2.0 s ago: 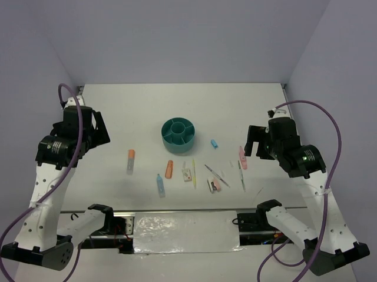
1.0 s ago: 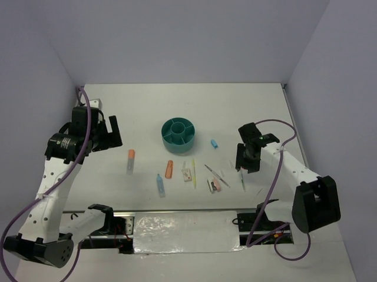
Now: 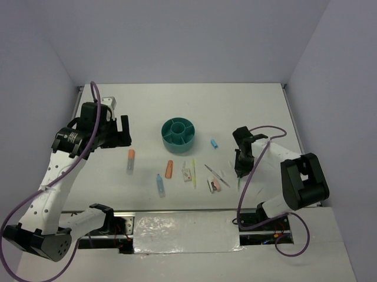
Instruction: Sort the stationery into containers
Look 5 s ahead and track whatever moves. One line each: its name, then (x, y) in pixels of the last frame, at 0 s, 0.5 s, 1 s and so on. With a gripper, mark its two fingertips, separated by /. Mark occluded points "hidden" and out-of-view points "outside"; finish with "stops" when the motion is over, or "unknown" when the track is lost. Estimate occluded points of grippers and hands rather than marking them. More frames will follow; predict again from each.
green pen: (239, 176) (244, 157) (252, 161) (256, 167) (254, 169) (252, 168) (252, 168) (252, 168) (252, 168) (237, 163) (201, 159)
clear pen cap: (222, 173) (222, 173) (222, 173) (222, 173) (222, 173) (222, 173) (222, 173) (222, 173) (222, 173) (212, 151) (183, 109)
robot's left gripper: (108, 141)/(130, 140) (142, 135)/(163, 136) (209, 153)/(218, 153) (220, 164)/(228, 164) (217, 167)/(225, 167) (216, 169)/(224, 168) (218, 170)/(224, 169) (220, 172)/(225, 172) (225, 174)/(226, 174) (219, 146)/(221, 146) (181, 111)/(182, 112)
robot's right gripper: (240, 176)/(240, 176) (244, 158)/(245, 158) (257, 160)/(258, 160) (255, 169)/(256, 170) (253, 170)/(253, 170) (252, 170)/(252, 170) (251, 170)/(252, 170) (251, 170)/(252, 170) (252, 170)/(252, 170) (239, 161)/(239, 161) (190, 164)/(190, 164)

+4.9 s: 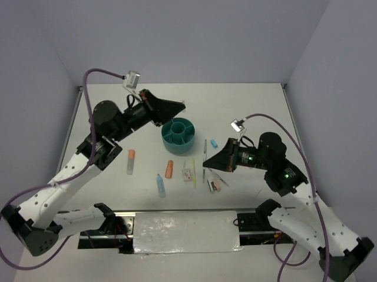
green pen: (204, 161) (190, 155) (181, 152) (181, 150) (180, 148) (181, 150) (181, 149) (181, 145) (181, 142) (177, 134) (177, 129)
clear pen cap: (184, 106) (182, 116) (181, 122) (182, 121) (181, 120) (179, 117) (179, 117) (179, 117) (179, 118) (173, 113) (173, 108)
robot's left gripper: (184, 105)/(185, 105) (181, 120)/(181, 120) (180, 120)/(180, 120) (182, 119)/(182, 120) (181, 119)/(182, 119) (179, 116)/(179, 116) (179, 115)/(179, 115) (179, 116)/(180, 116) (179, 118)/(180, 118) (173, 111)/(173, 112) (169, 114)/(172, 116)
robot's right gripper: (203, 163)/(203, 163) (182, 156)/(182, 156) (180, 153)/(180, 153) (180, 151)/(180, 151) (179, 150)/(179, 149) (180, 152)/(181, 151) (182, 151)/(182, 151) (180, 147)/(181, 147) (181, 143)/(181, 143) (175, 133)/(176, 133) (177, 128)/(178, 128)

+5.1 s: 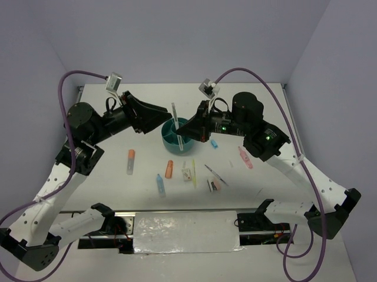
green pen: (177, 127) (177, 127) (172, 131) (172, 132) (170, 133) (171, 135) (171, 135) (166, 131) (165, 131) (162, 125) (179, 114)
clear pen cap: (174, 107) (173, 106) (167, 110) (168, 111) (166, 113) (166, 115) (165, 115) (159, 111) (163, 111) (167, 109) hidden
robot's left gripper: (167, 110)/(171, 114) (169, 112)/(175, 117) (174, 116)/(174, 117) (175, 117)/(175, 118) (172, 112)/(176, 118) (169, 106)/(173, 112) (171, 111)/(172, 112) (166, 109)/(166, 109) (173, 107)/(174, 107) (148, 90)/(168, 91) (115, 127)/(136, 119)
robot's right gripper: (177, 130)/(177, 130) (176, 130)/(176, 129) (171, 134)/(171, 134) (166, 131)/(167, 129) (164, 131)/(164, 130) (165, 133)/(165, 132) (164, 133)/(165, 132) (160, 129)/(160, 128) (160, 130)/(160, 129) (159, 125)/(159, 124) (179, 111)/(180, 110)

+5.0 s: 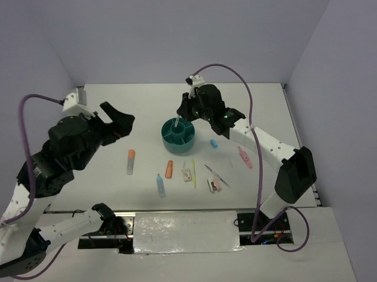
green pen: (179, 114) (184, 116) (177, 123) stops
dark blue pen: (217, 176) (217, 176) (217, 176) (217, 176) (217, 176) (217, 176) (219, 165) (222, 154) (233, 159) (235, 157) (236, 154)
robot's left gripper: (113, 124)/(134, 116) (120, 149)/(140, 143) (126, 162)/(146, 158) (138, 167)/(158, 164) (149, 167)/(169, 166) (150, 169)/(170, 168) (150, 170)/(170, 169) (170, 164)/(181, 164) (178, 163)/(187, 164) (180, 162)/(187, 163) (182, 163)/(184, 163)
robot's right gripper: (178, 112)/(179, 111) (182, 113)/(184, 112) (181, 116)/(191, 114) (221, 135)/(232, 134) (216, 164)/(223, 162) (213, 174)/(219, 172) (217, 174)/(218, 174) (221, 153)/(222, 153) (234, 158)/(235, 158) (235, 157)/(236, 156) (236, 152)/(237, 152)

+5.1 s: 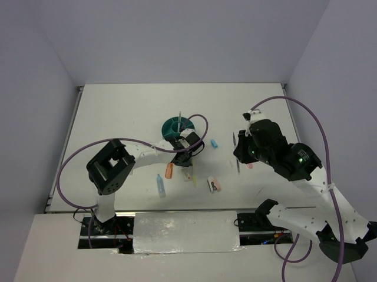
dark blue pen: (236, 153) (221, 152) (192, 160) (189, 158) (191, 156) (191, 153) (190, 149) (190, 139) (189, 135) stops
clear pen cap: (184, 164) hidden (184, 126) (186, 125) (186, 125) (187, 126) (188, 127) (186, 118) (184, 114) stops
robot's left gripper: (182, 163)/(184, 164) (189, 138)/(191, 138) (183, 124)/(185, 124) (185, 123)/(187, 123) (186, 123)/(187, 123) (186, 125)/(188, 125) (188, 126)/(189, 126) (187, 126)/(191, 127) (188, 128)/(189, 128) (190, 124)/(191, 124) (176, 111)/(191, 117)
robot's right gripper: (236, 152)/(237, 152) (222, 151)/(223, 151) (190, 158)/(191, 157) (188, 156)/(189, 156) (190, 156)/(190, 155) (190, 154)/(190, 153) (189, 148)/(190, 148) (188, 136)/(189, 135) (187, 137)/(187, 136) (181, 141)/(182, 140) (181, 143)/(182, 142)

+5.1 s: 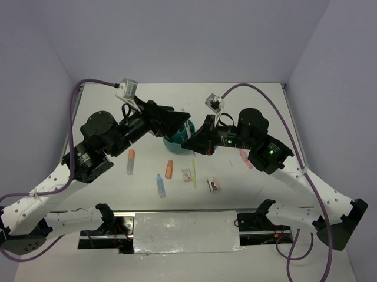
dark blue pen: (189, 134) (190, 134) (191, 132) (187, 124) (187, 121) (186, 115) (179, 114) (176, 121) (180, 124) (184, 127) (184, 127)
clear pen cap: (184, 113) (184, 114) (185, 112) (183, 106) (191, 104) (191, 100) hidden (175, 112) (181, 117) (187, 122) (187, 122)
robot's left gripper: (173, 108)/(189, 113) (180, 107)/(188, 110) (188, 110)/(189, 110) (187, 105)/(188, 105) (192, 99)/(194, 100) (137, 127)/(157, 116) (108, 151)/(127, 138) (107, 157)/(127, 145) (114, 157)/(135, 148) (144, 163)/(167, 160) (160, 166)/(181, 167)
robot's right gripper: (181, 144)/(182, 143) (182, 145)/(183, 144) (184, 145)/(184, 144) (182, 136)/(182, 135) (174, 132)/(174, 131) (180, 118)/(181, 118) (176, 115)/(177, 114) (174, 121)/(179, 119) (178, 111)/(190, 106) (204, 158)/(212, 157) (223, 160)/(230, 160)

